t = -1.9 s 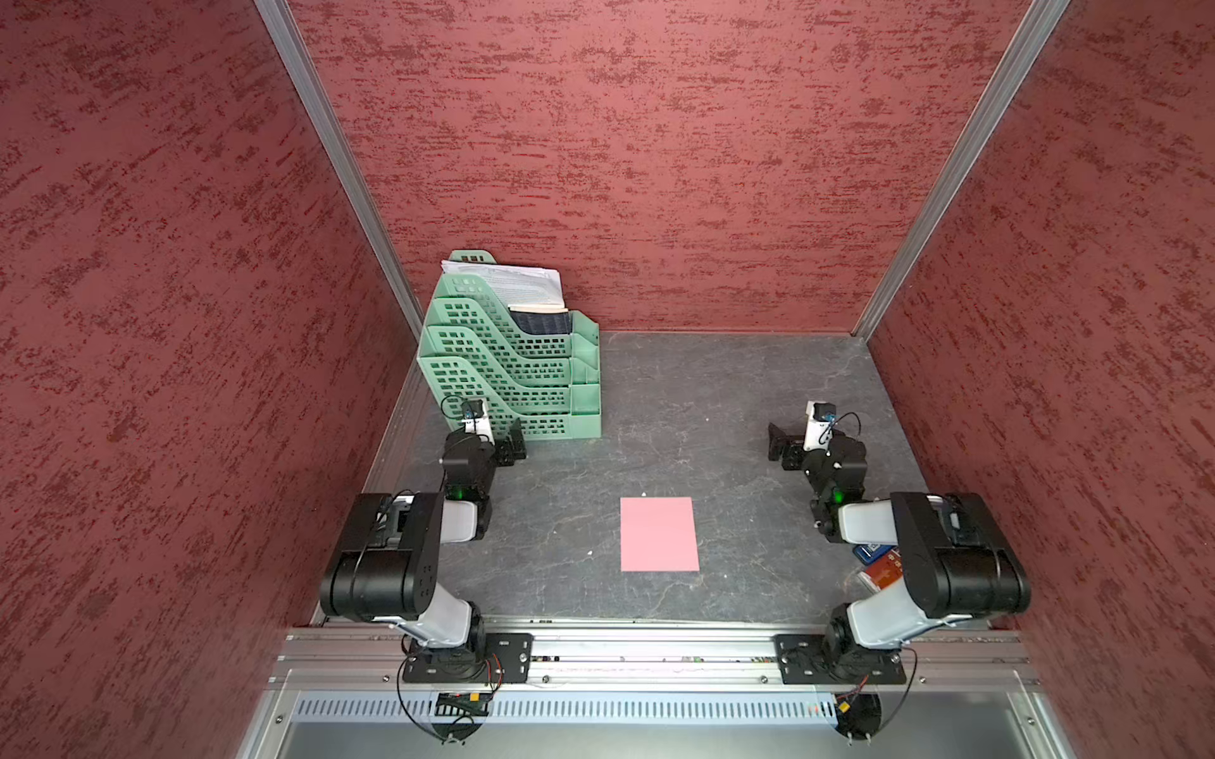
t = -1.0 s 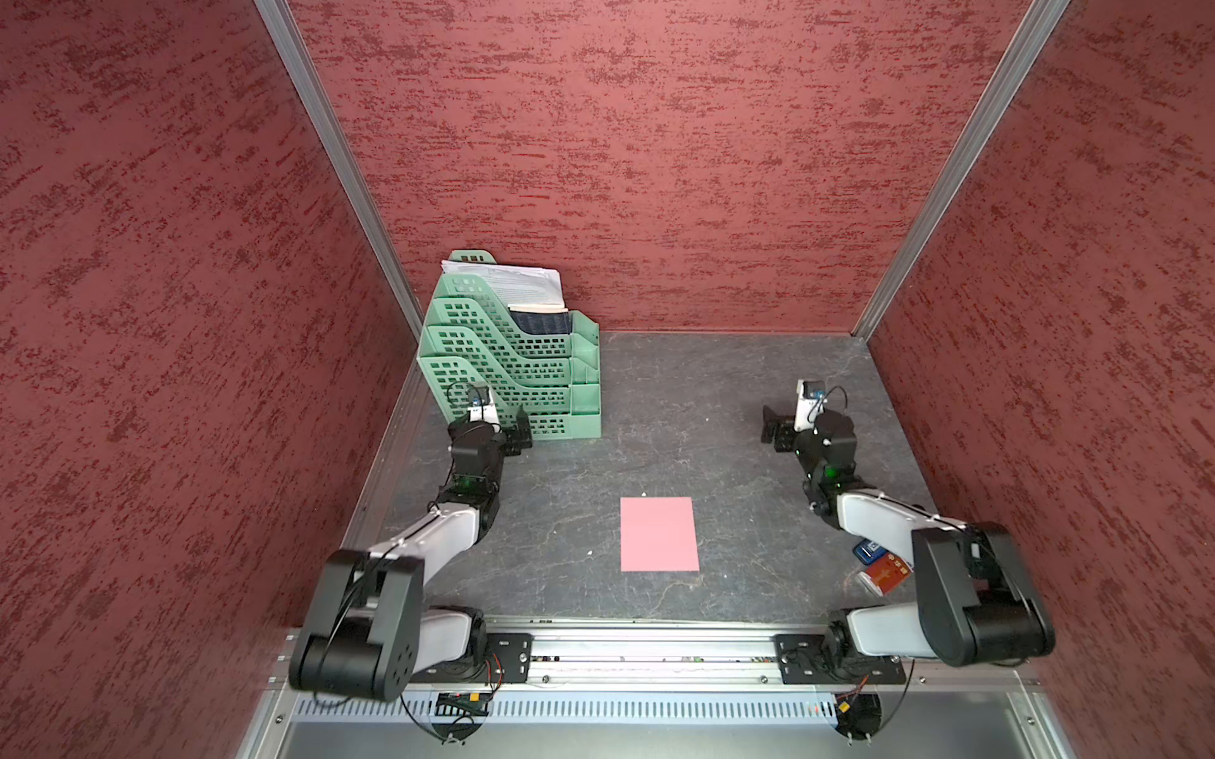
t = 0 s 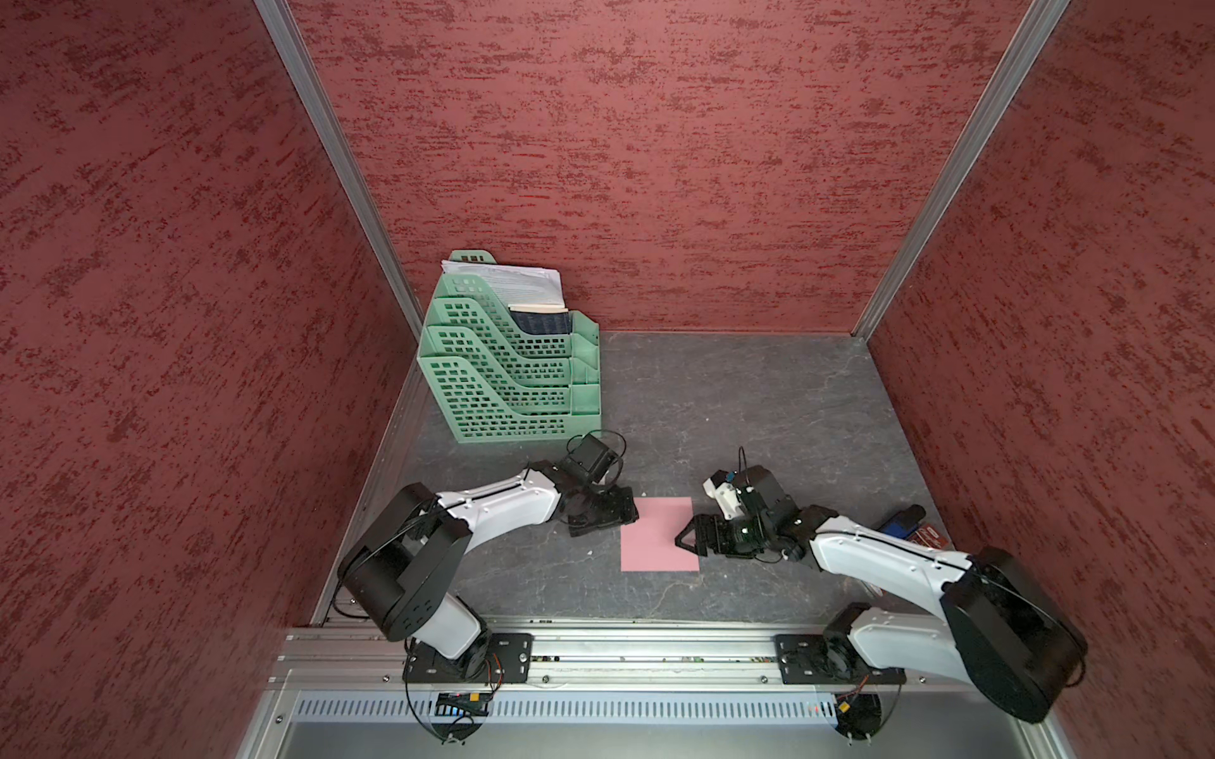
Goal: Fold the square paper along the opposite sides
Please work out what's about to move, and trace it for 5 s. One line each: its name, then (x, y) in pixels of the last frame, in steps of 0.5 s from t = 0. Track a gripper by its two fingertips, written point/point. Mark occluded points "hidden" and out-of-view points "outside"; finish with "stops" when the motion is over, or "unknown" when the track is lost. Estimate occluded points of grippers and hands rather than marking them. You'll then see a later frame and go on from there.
pink square paper: (659, 533) (649, 526) (649, 520) (653, 521) (641, 520) (638, 471) (640, 458) (642, 455) (644, 452) (649, 436) (649, 432)
robot's left gripper: (600, 526)/(637, 518) (617, 524)/(651, 512) (620, 521)/(649, 511) (628, 516)/(644, 510) (615, 516)/(625, 513) (621, 458)/(628, 454) (622, 443)/(629, 439) (622, 448)/(629, 443) (614, 449)/(629, 440) (609, 420)/(617, 408) (629, 435)/(632, 423)
robot's right gripper: (675, 543)/(706, 546) (655, 532)/(676, 536) (655, 534)/(675, 536) (657, 537)/(679, 538) (670, 514)/(696, 518) (665, 467)/(683, 474) (656, 458)/(664, 468) (657, 459)/(660, 464) (665, 452)/(665, 452) (670, 432)/(670, 432) (668, 424)/(668, 424)

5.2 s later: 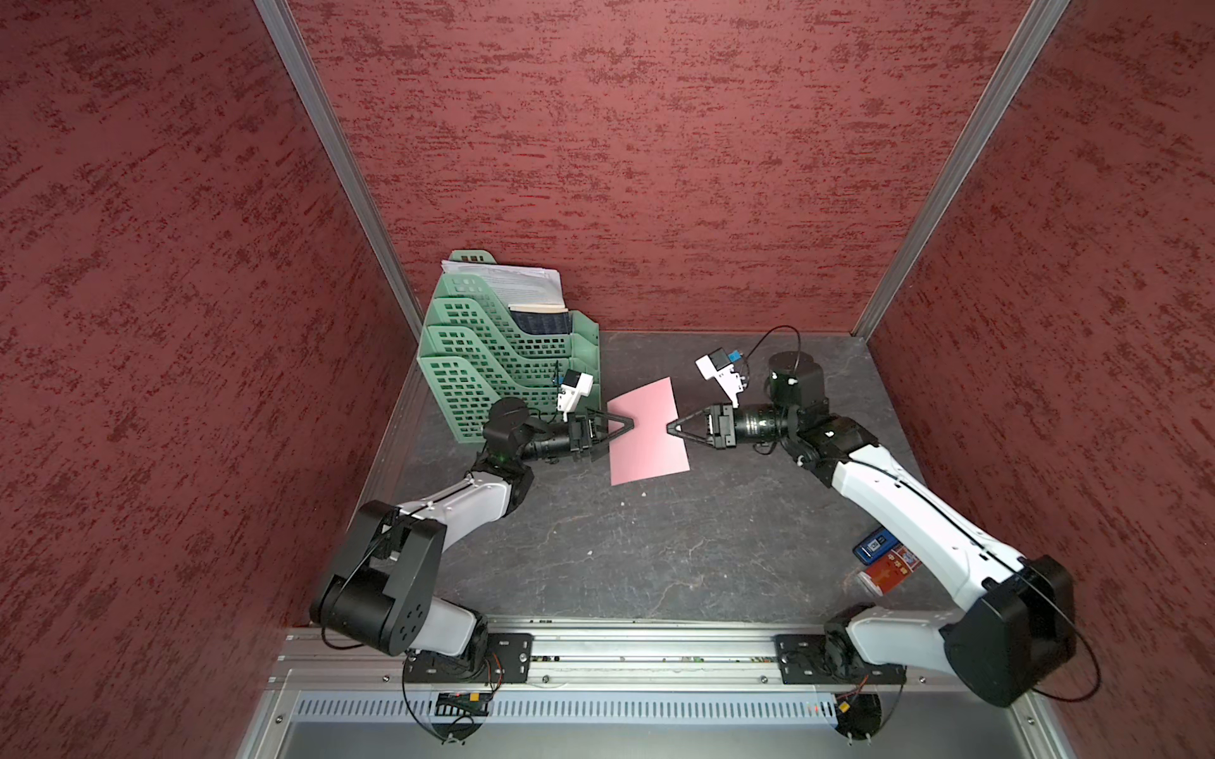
robot's right gripper: (669, 428)/(669, 428) (675, 438)/(676, 438) (680, 435)/(680, 435) (683, 431)/(683, 431) (684, 427)/(690, 427) (693, 419)/(703, 421) (671, 421)/(678, 421) (664, 435)/(669, 432) (652, 439)/(654, 435) (636, 442)/(637, 438) (633, 447)/(632, 443)

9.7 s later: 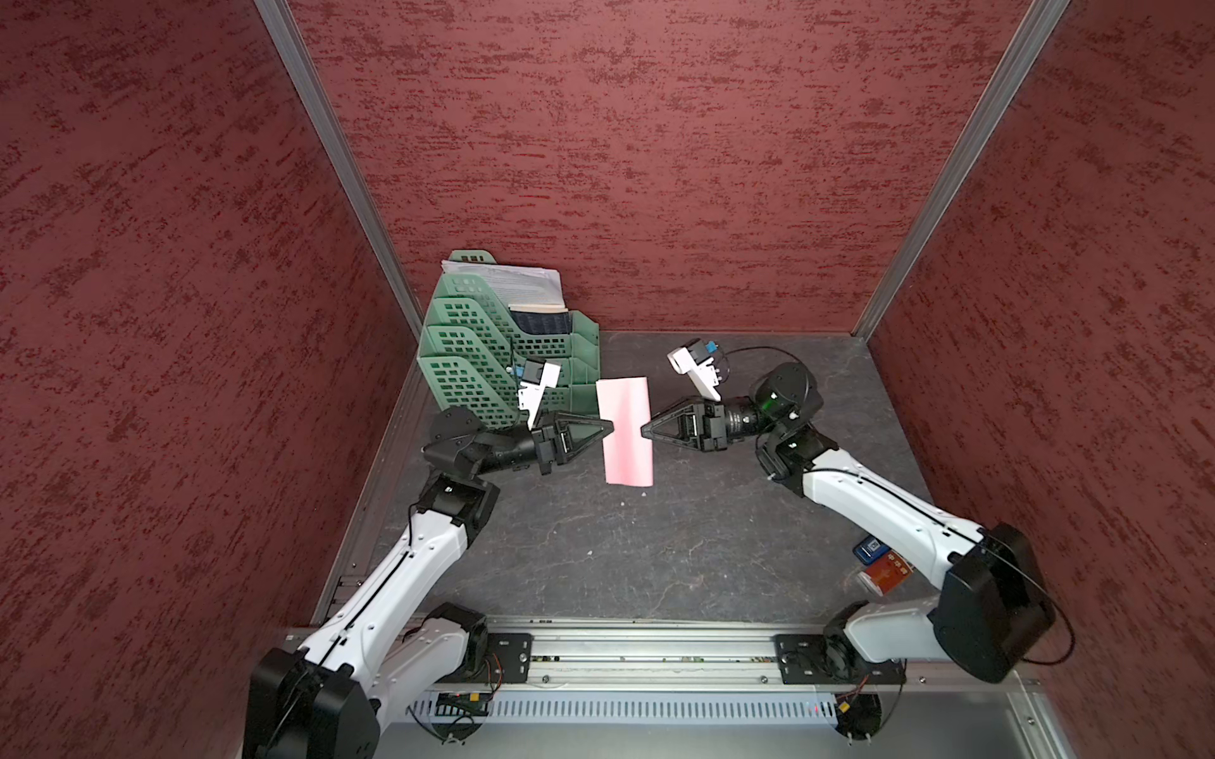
robot's right gripper: (643, 429)/(641, 428) (643, 432)/(642, 431) (646, 437)/(635, 429) (635, 444)/(631, 441) (633, 445)/(633, 445) (642, 442)/(635, 438) (637, 420)/(631, 420) (640, 403)/(639, 403) (657, 404)/(647, 403) (652, 455)/(645, 453) (649, 465)/(649, 465)

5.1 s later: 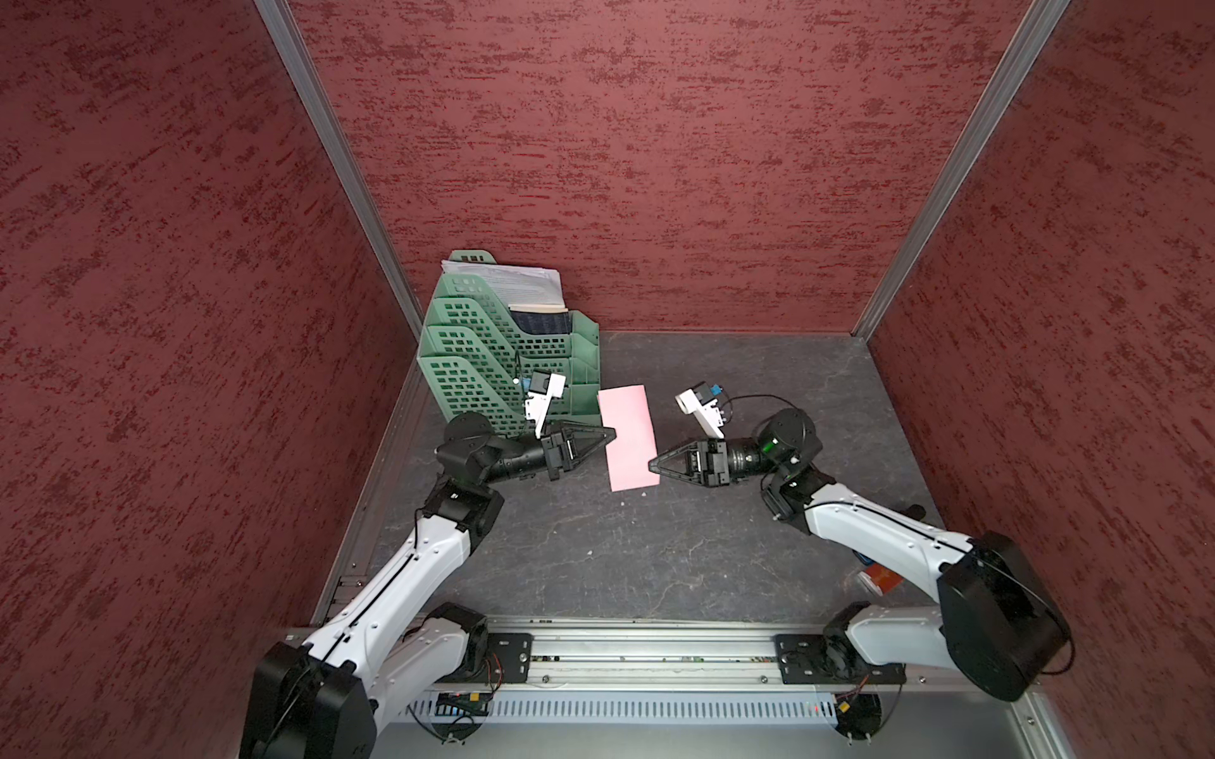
pink square paper: (628, 438) (627, 437) (630, 444) (634, 457) (636, 463) (636, 463) (636, 463) (636, 464) (634, 466) (635, 484) (640, 499)
robot's left gripper: (614, 431)/(614, 432) (612, 430)/(612, 430) (612, 431)/(612, 431) (622, 456)/(623, 456) (621, 457)/(621, 457) (621, 457)/(621, 457) (621, 458)/(621, 458) (621, 459)/(621, 459) (612, 456)/(620, 461) (608, 471)/(622, 471) (632, 496)/(642, 495)
robot's right gripper: (649, 465)/(648, 465) (650, 474)/(646, 472) (650, 477)/(645, 475) (645, 454)/(642, 454) (648, 441)/(645, 441) (646, 421)/(646, 421) (655, 429)/(649, 429) (653, 457)/(653, 457) (651, 457)/(651, 457) (645, 488)/(645, 488) (654, 500)/(655, 500)

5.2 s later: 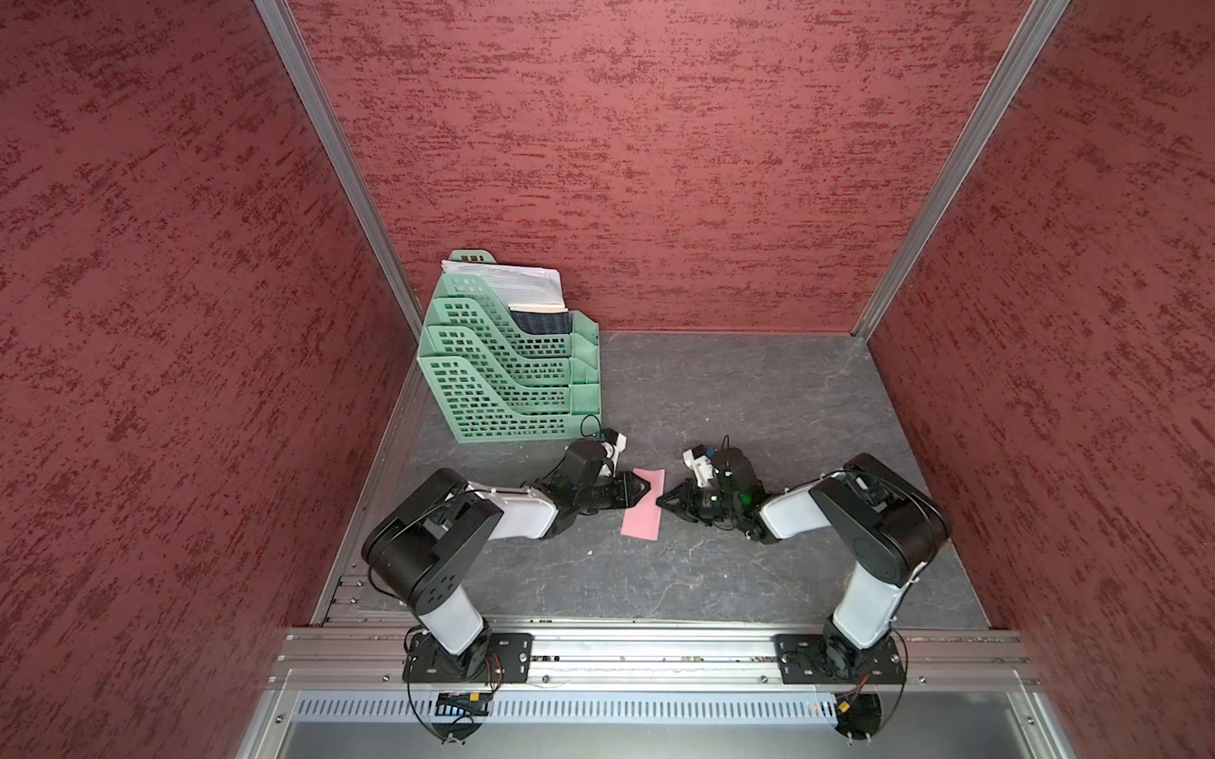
robot's left gripper: (641, 487)/(650, 487) (648, 500)/(650, 501) (651, 498)/(652, 498) (658, 501)/(659, 501) (659, 502)/(660, 502) (660, 501)/(661, 502) (659, 497)/(659, 497) (656, 486)/(659, 488) (659, 478)/(668, 481) (666, 463)/(686, 470) (666, 427)/(691, 438)
robot's right gripper: (657, 502)/(658, 502) (657, 498)/(664, 502) (679, 473)/(679, 473) (668, 482)/(668, 482) (670, 488)/(670, 488) (680, 476)/(680, 476) (672, 479)/(672, 479) (662, 508)/(662, 507) (648, 519)/(648, 519) (660, 522)/(661, 522) (668, 527)/(668, 527)

